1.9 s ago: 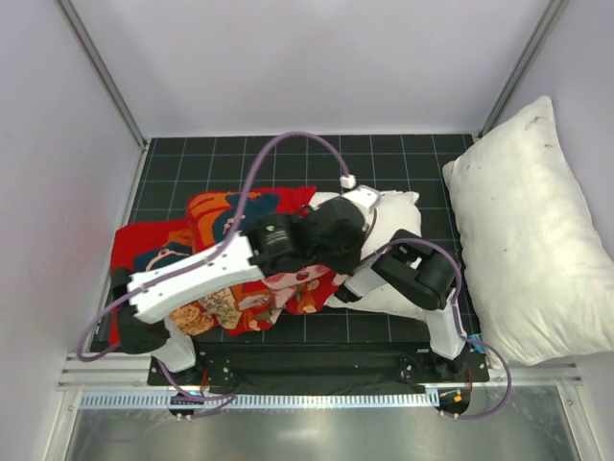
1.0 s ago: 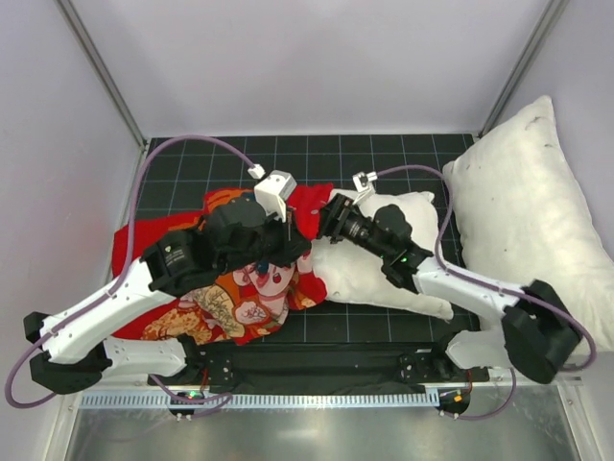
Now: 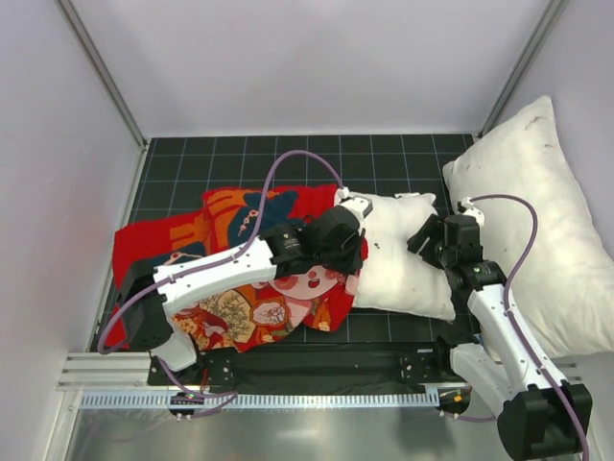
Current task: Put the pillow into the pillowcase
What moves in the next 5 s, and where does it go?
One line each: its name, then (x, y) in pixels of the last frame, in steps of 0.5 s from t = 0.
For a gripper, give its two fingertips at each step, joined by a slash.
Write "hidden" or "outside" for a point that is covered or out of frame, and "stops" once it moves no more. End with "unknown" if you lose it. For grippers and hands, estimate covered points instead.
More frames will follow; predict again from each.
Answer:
white pillow: (345, 252) (345, 252) (345, 253) (345, 256) (368, 238) (387, 210) (378, 207) (372, 220) (414, 197) (399, 184) (331, 210)
red cartoon-print pillowcase: (235, 268) (232, 271) (231, 272) (229, 273) (255, 280) (282, 264) (275, 263) (285, 276) (317, 264) (337, 271) (338, 288)
robot's left gripper: (361, 264)/(361, 264) (305, 231)/(342, 241) (305, 236)/(343, 248) (306, 271)/(307, 271) (321, 223)/(322, 223) (352, 160)/(353, 160) (360, 142)/(360, 143) (351, 155)/(352, 155) (338, 134)/(338, 134) (364, 145)/(364, 145) (285, 222)/(285, 222)
robot's right gripper: (410, 242)/(430, 253) (410, 240)/(411, 241) (408, 244)/(410, 244) (407, 248)/(408, 249) (406, 214)/(408, 214) (453, 148)/(454, 147) (385, 179)/(386, 179) (389, 181)/(391, 181) (425, 140)/(426, 139) (446, 136)/(448, 135) (289, 217)/(290, 215)

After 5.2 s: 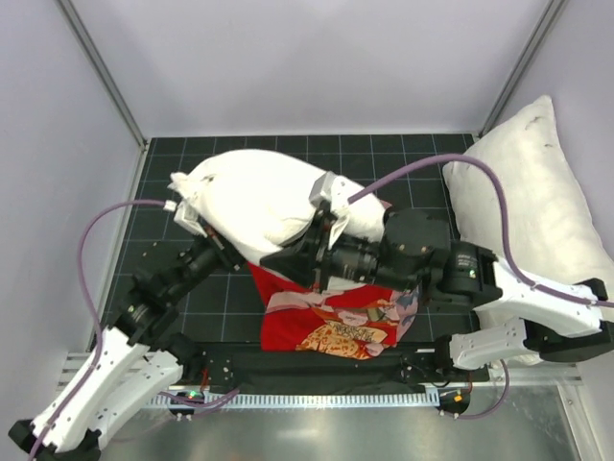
white pillow: (302, 226) (274, 226) (267, 252) (247, 291) (246, 290) (272, 244) (315, 159) (318, 144) (333, 146) (326, 166) (325, 171)
red cartoon-print pillowcase: (336, 293) (336, 290) (334, 292) (337, 286) (335, 286) (322, 279) (291, 256) (287, 242) (324, 245) (348, 246) (350, 255)
robot's left gripper: (263, 236)/(264, 236) (224, 253)/(224, 253) (212, 262)/(212, 262) (199, 265)/(199, 265) (199, 265)/(199, 264) (213, 224)/(213, 224) (247, 96)/(247, 95) (232, 158)/(232, 157) (190, 59)/(190, 58) (205, 186)/(216, 174) (239, 191)/(262, 177)
robot's right gripper: (258, 261)/(260, 256) (204, 310)/(223, 262) (270, 311)/(265, 242) (341, 240)/(373, 220) (331, 253)/(359, 242) (344, 186)/(346, 186) (356, 153)/(358, 153) (391, 90)/(392, 91) (353, 126)/(354, 126) (385, 135)/(386, 135) (394, 166)/(395, 166)

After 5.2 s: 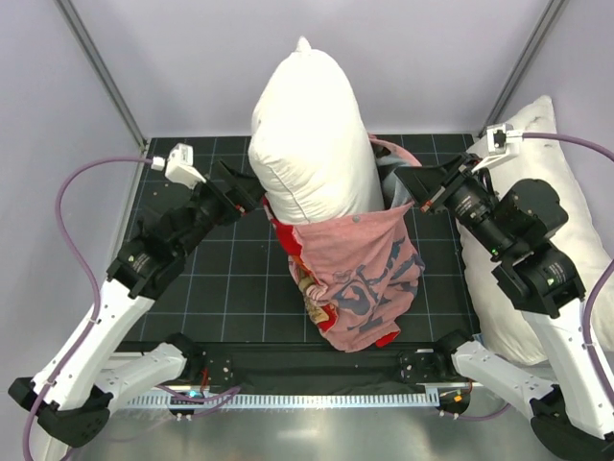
white pillow: (324, 173) (324, 174) (326, 175) (328, 174) (337, 168) (318, 157) (325, 148) (328, 149) (317, 151) (324, 146) (273, 141)
red cartoon-print pillowcase: (351, 257) (352, 258) (352, 259) (317, 251) (329, 240) (311, 235) (317, 228) (326, 225) (306, 224) (306, 216) (230, 214)
robot's left gripper: (244, 195)/(268, 181) (250, 210)/(273, 197) (279, 201)/(279, 200) (247, 120)/(247, 120) (235, 167)/(235, 167) (183, 96)/(183, 96) (208, 141)/(209, 142) (179, 124)/(180, 124) (217, 163)/(217, 163) (156, 43)/(156, 43) (162, 47)/(163, 47)
robot's right gripper: (398, 168)/(400, 168) (408, 176)/(409, 175) (411, 180)/(412, 180) (408, 181)/(409, 181) (408, 96)/(409, 95) (412, 142)/(413, 141) (448, 83)/(449, 82) (409, 120)/(410, 119) (473, 52)/(474, 50) (430, 113)/(431, 111) (403, 81)/(404, 79)

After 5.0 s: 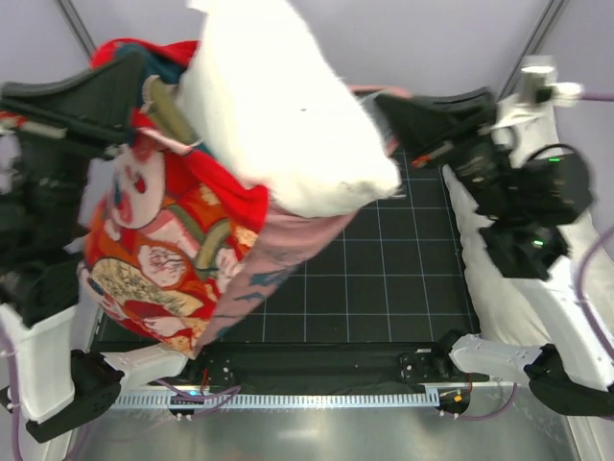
white pillow: (264, 142) (356, 133) (311, 144) (317, 152) (281, 170) (278, 215) (311, 254) (306, 266) (296, 263) (284, 260) (247, 250)
red cartoon-print pillowcase: (211, 216) (405, 197) (322, 208) (330, 212) (259, 224) (225, 252) (246, 272) (255, 276) (261, 271) (264, 265) (238, 253)
robot's left gripper: (142, 45)/(143, 45) (193, 54)/(194, 54) (169, 89)/(170, 89) (214, 129)/(215, 129) (129, 33)/(130, 33) (274, 166)/(275, 166) (305, 199)/(306, 199) (363, 208)/(363, 209) (423, 237)/(424, 238) (427, 178)/(428, 178) (401, 225)/(402, 225)
robot's right gripper: (382, 91)/(383, 89) (427, 72)/(428, 70) (353, 76)/(354, 75) (409, 49)/(410, 47) (360, 134)/(361, 132) (378, 226)/(379, 226) (428, 202)/(454, 210) (373, 261)/(388, 263) (361, 260)/(364, 260) (358, 245)/(359, 246) (311, 246)/(313, 246)

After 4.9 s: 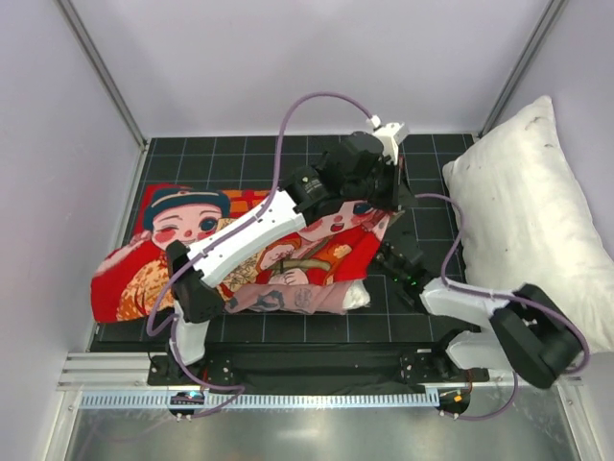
white pillow: (257, 250) (232, 254) (237, 265) (235, 267) hidden hidden hidden hidden hidden hidden hidden
red cartoon-print pillowcase: (245, 254) (225, 253) (223, 260) (226, 263) (230, 264) (233, 266) (236, 266) (241, 265) (249, 263) (245, 261) (238, 254)
robot's left gripper: (416, 203)/(417, 203) (361, 232)/(362, 232) (345, 252)/(347, 253) (378, 277)/(381, 279) (358, 229)/(367, 234) (330, 234)/(355, 252) (285, 249)/(319, 267) (277, 269)/(309, 283) (315, 321)/(342, 346) (261, 282)/(297, 293) (234, 268)/(265, 260)
robot's right gripper: (317, 242)/(318, 242) (319, 251)/(322, 251) (350, 265)/(364, 266) (385, 249)/(407, 255) (378, 241)/(405, 247) (367, 234)/(393, 236) (372, 223)/(386, 229) (375, 211)/(375, 212) (405, 217)/(409, 220) (402, 228)/(425, 236) (349, 287)/(368, 290)

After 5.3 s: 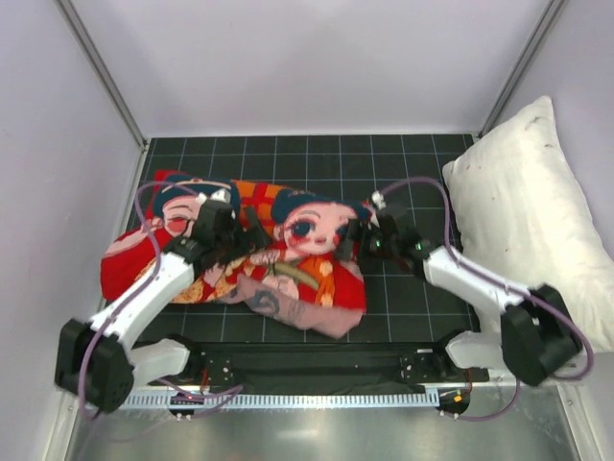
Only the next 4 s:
red cartoon-print pillowcase: (235, 250) (245, 223) (255, 196) (262, 186) (269, 188) (280, 194) stops
robot's left gripper: (242, 252)/(270, 239) (244, 181)/(271, 165) (195, 199)/(226, 182) (183, 237)/(211, 214) (177, 247)/(204, 224) (178, 252)/(205, 229) (214, 257)/(244, 243) (190, 255)/(222, 250) (187, 261)/(218, 260)
robot's right gripper: (330, 254)/(351, 260) (339, 159)/(368, 167) (367, 194)/(395, 204) (370, 200)/(371, 201) (428, 176)/(428, 176) (412, 178)/(433, 196) (374, 199)/(395, 208) (393, 230)/(419, 224) (406, 252)/(432, 247)

